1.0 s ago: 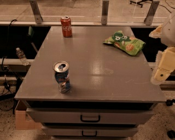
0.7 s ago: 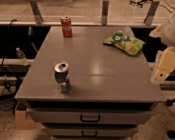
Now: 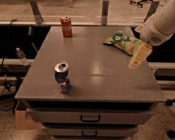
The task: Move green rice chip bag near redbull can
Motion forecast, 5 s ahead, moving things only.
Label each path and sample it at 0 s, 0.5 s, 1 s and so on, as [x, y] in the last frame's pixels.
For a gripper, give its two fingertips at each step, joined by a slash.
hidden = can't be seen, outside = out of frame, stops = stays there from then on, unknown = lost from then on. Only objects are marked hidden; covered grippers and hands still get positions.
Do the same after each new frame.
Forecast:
green rice chip bag: [125, 43] [125, 43] [125, 43] [125, 43] [126, 44] [117, 49] [109, 56] [102, 63] [95, 71] [95, 74] [95, 78]
robot gripper: [131, 67]/[135, 30] [123, 57]/[129, 28] [119, 51]/[124, 30] [121, 51]/[127, 35] [122, 50]/[126, 40] [117, 54]/[119, 43] [111, 60]/[112, 49] [105, 68]/[104, 56] [100, 75]/[96, 63] [100, 78]/[96, 66] [101, 83]/[95, 66]

